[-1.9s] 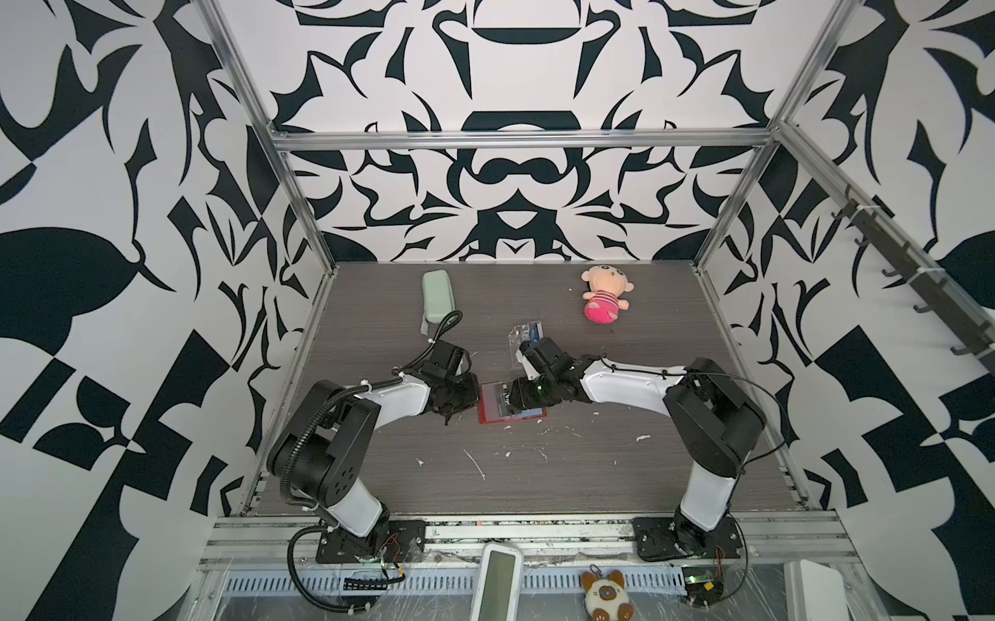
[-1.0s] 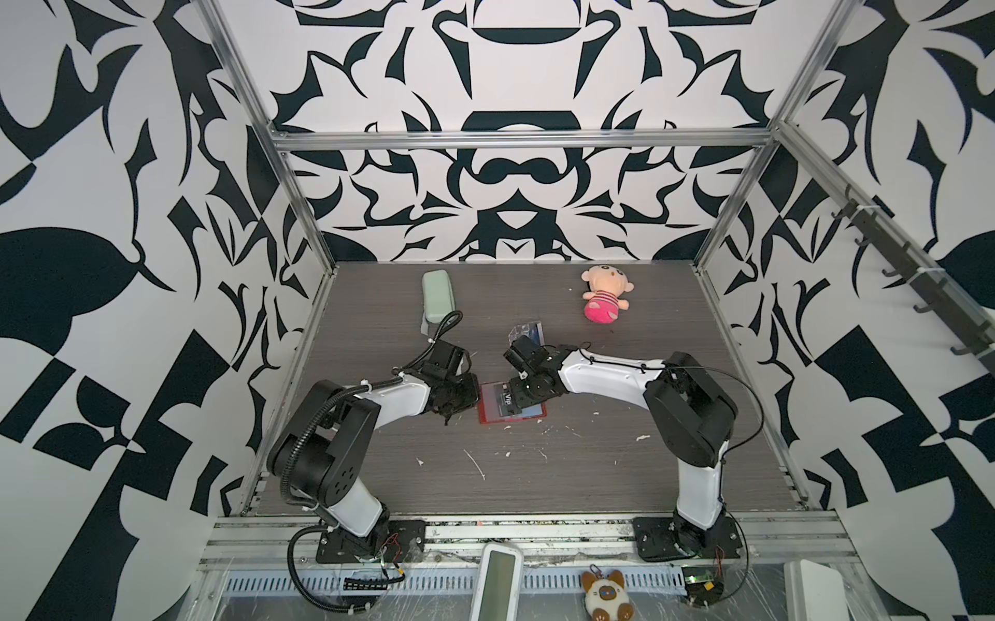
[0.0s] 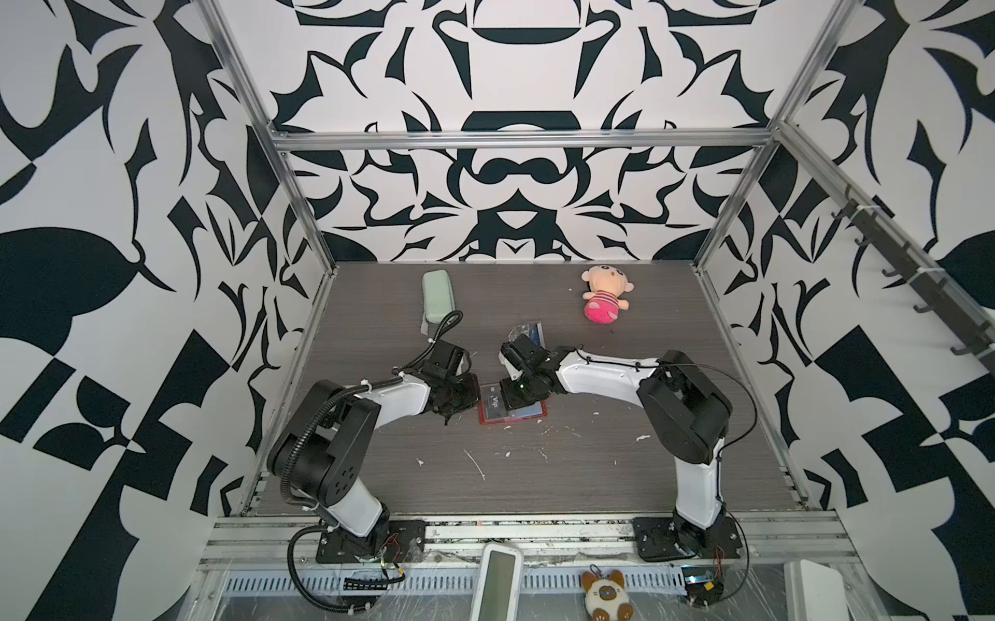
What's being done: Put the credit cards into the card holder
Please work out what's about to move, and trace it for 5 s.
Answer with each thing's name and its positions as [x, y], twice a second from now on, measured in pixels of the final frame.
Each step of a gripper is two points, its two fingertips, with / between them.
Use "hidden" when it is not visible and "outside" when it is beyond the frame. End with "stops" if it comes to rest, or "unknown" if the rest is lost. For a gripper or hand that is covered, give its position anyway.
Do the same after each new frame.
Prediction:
robot's left gripper: [478, 400]/[478, 400] [469, 399]/[479, 395] [495, 394]/[509, 391] [506, 398]/[517, 395] [511, 399]/[520, 396] [518, 398]/[520, 397] [516, 394]/[517, 393] [516, 393]/[516, 393] [502, 390]/[513, 386] [489, 382]/[496, 381] [486, 400]/[493, 398]
robot's right gripper: [507, 402]/[507, 402] [521, 394]/[521, 394] [535, 401]/[535, 401] [535, 401]/[535, 401] [535, 401]/[535, 401] [535, 402]/[535, 402] [540, 403]/[540, 403] [534, 403]/[534, 403] [519, 400]/[524, 399] [507, 407]/[512, 406] [506, 404]/[512, 403]

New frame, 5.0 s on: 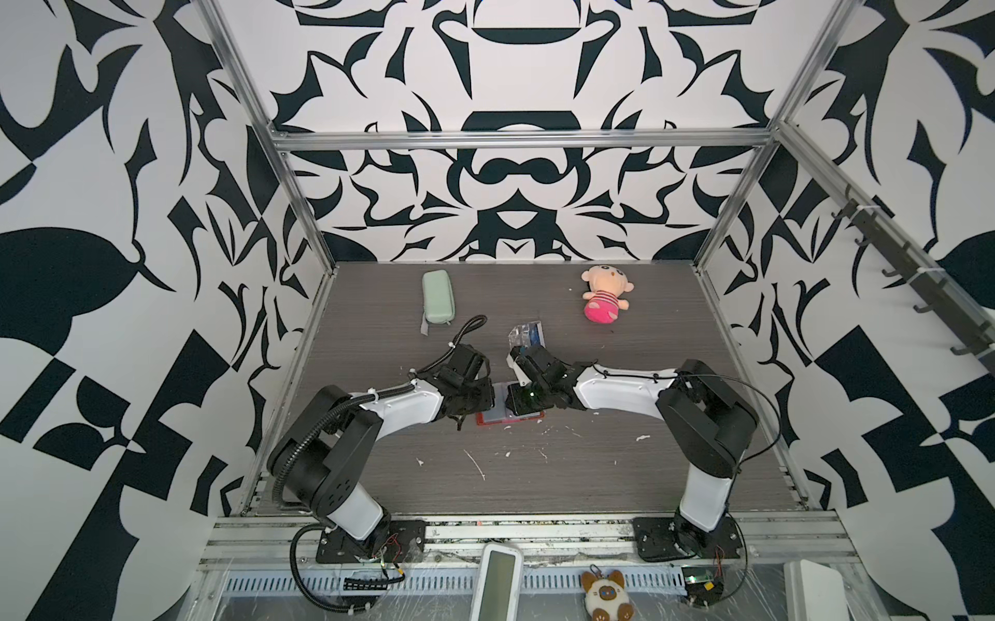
robot's left gripper: [486, 400]/[493, 398] [488, 386]/[500, 384] [500, 351]/[515, 348] [505, 338]/[519, 334] [507, 345]/[519, 341] stops
robot's right gripper: [506, 404]/[512, 403] [528, 381]/[534, 380] [543, 347]/[556, 346] [536, 333]/[549, 333] stops

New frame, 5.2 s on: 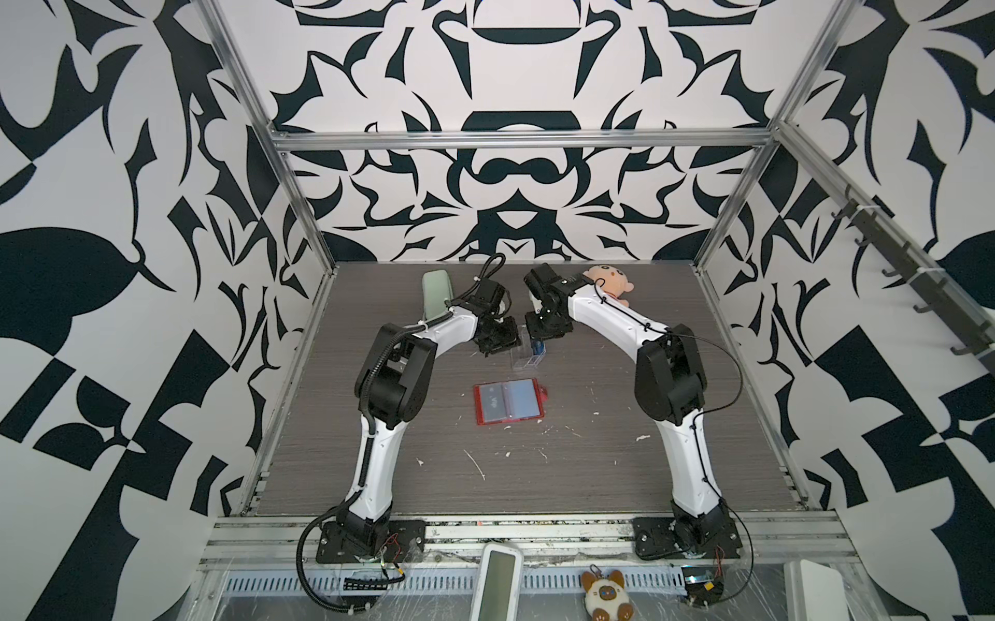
blue credit card: [536, 343] [537, 341] [538, 340] [545, 352] [542, 373] [530, 389] [522, 395] [518, 397] [515, 397] stops
robot's left gripper: [509, 346]/[518, 343] [509, 346]/[518, 343] [507, 347]/[519, 343] [501, 334]/[519, 329] [465, 388]/[485, 384] [468, 402]/[480, 398] [474, 402]/[480, 400] stops
robot's right gripper: [538, 336]/[545, 334] [541, 333]/[544, 332] [540, 330]/[540, 330] [545, 336]/[545, 336] [545, 373]/[545, 373] [527, 386]/[527, 386] [520, 391]/[520, 391] [516, 393]/[516, 393] [513, 395]/[513, 395] stops

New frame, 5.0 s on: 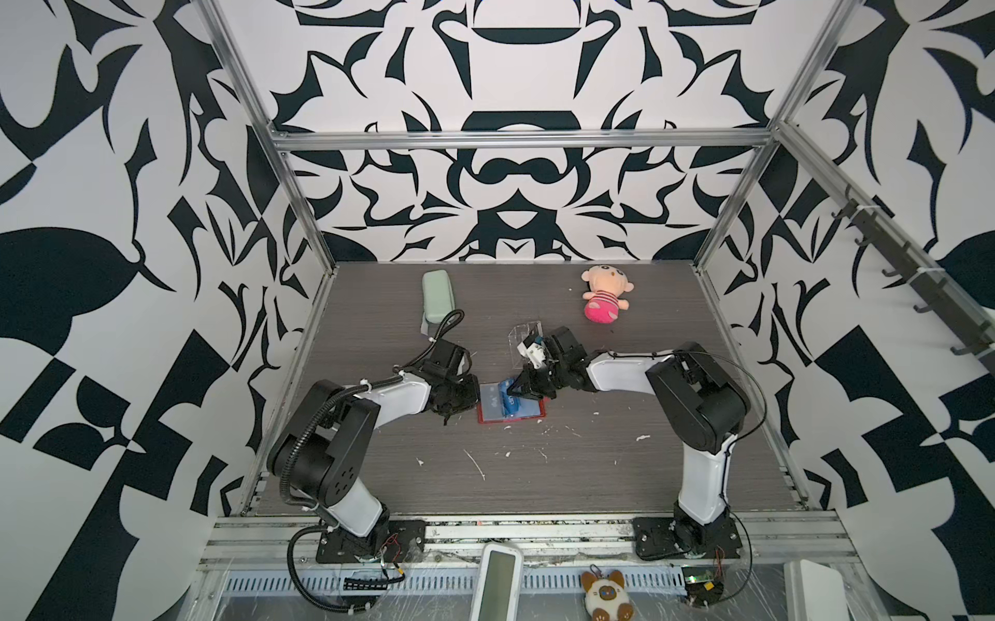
robot's right gripper: [508, 394]/[508, 394] [507, 395]/[511, 396] [501, 395]/[514, 395] [504, 396]/[524, 393] [515, 391]/[533, 387] [533, 394]/[533, 394] [530, 395]/[530, 395] [523, 398]/[523, 398] [514, 399]/[514, 399] [509, 400]/[509, 400] [527, 396]/[527, 396]

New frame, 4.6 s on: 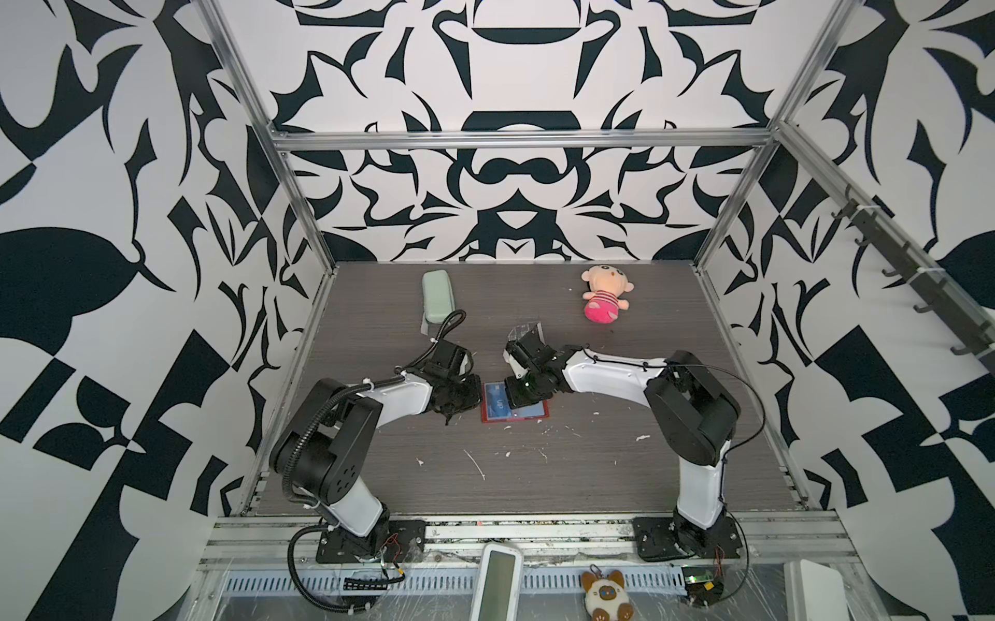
robot's left gripper: [479, 399]/[480, 399] [468, 398]/[483, 394] [499, 400]/[511, 398] [509, 399]/[519, 397] [517, 398]/[517, 398] [516, 392]/[516, 392] [515, 392]/[516, 392] [492, 385]/[502, 383] [484, 385]/[493, 383] [492, 369]/[502, 368] [501, 342]/[516, 339]
robot's right gripper: [511, 400]/[511, 400] [532, 398]/[532, 398] [534, 400]/[534, 400] [534, 400]/[534, 400] [534, 400]/[534, 400] [541, 397]/[542, 397] [528, 396]/[531, 396] [509, 403]/[515, 403] [502, 405]/[508, 404] [522, 378]/[531, 376] [538, 349]/[551, 348]

